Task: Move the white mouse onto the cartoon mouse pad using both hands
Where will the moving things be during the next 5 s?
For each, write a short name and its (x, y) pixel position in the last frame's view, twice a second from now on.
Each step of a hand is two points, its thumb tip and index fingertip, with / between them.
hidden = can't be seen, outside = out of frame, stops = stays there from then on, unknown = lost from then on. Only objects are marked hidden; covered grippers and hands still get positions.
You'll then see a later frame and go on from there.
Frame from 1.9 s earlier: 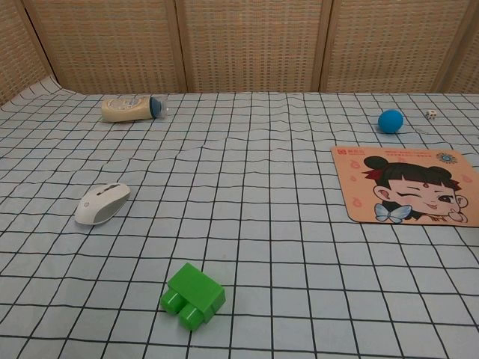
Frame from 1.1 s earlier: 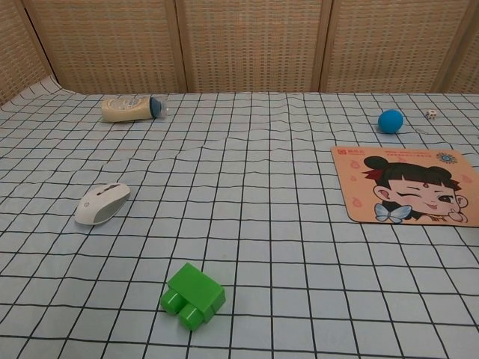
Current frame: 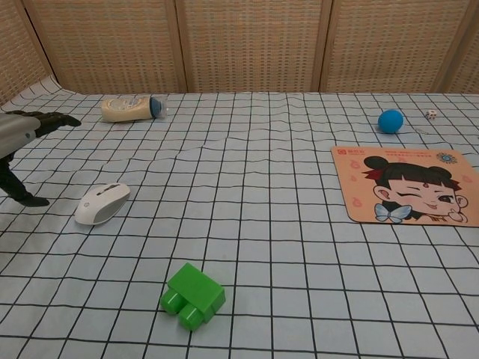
white computer mouse: (103, 203) (103, 203) (103, 201) (114, 198) (115, 197) (115, 197) (115, 196) (125, 184) (163, 161) (241, 172) (293, 197)
left robot hand: (49, 203)/(80, 123) (87, 212)/(119, 136) (106, 218)/(136, 146) (91, 217)/(120, 148) (91, 209)/(117, 146) (100, 212)/(120, 160) (114, 213)/(130, 175) (131, 202)/(145, 170) (169, 180)/(182, 148) (246, 191)/(259, 159) (292, 216)/(307, 180)

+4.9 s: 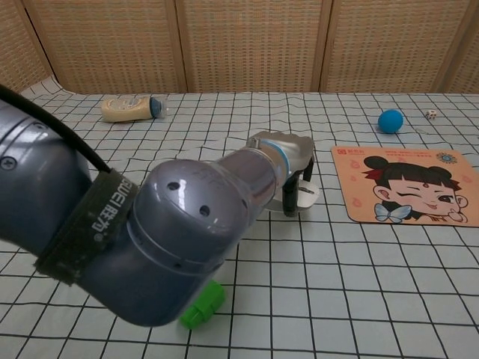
white computer mouse: (291, 196) (306, 204) (315, 209) (315, 209) (315, 209) (315, 209) (315, 209) (315, 209) (316, 208) (320, 201) (349, 173)
left robot hand: (291, 215)/(306, 182) (297, 216)/(315, 163) (253, 196)/(275, 126) (182, 165)/(207, 88) outside outside outside outside outside outside outside
right robot hand: outside outside outside outside (478, 138)/(457, 60) (357, 196)/(329, 121) (320, 222)/(295, 163) (319, 230)/(297, 175) (319, 230)/(299, 182) (321, 218)/(304, 184) (352, 190)/(329, 158)

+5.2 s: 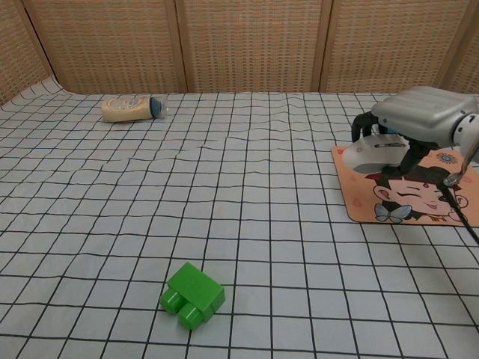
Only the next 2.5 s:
white computer mouse: (377, 154) (405, 156) (403, 177) (395, 181) (397, 177) (401, 179)
right robot hand: (383, 171)/(356, 142) (418, 169)/(379, 150) (417, 187)/(376, 173) (412, 188)/(368, 177) (416, 181)/(371, 174) (429, 192)/(403, 182)

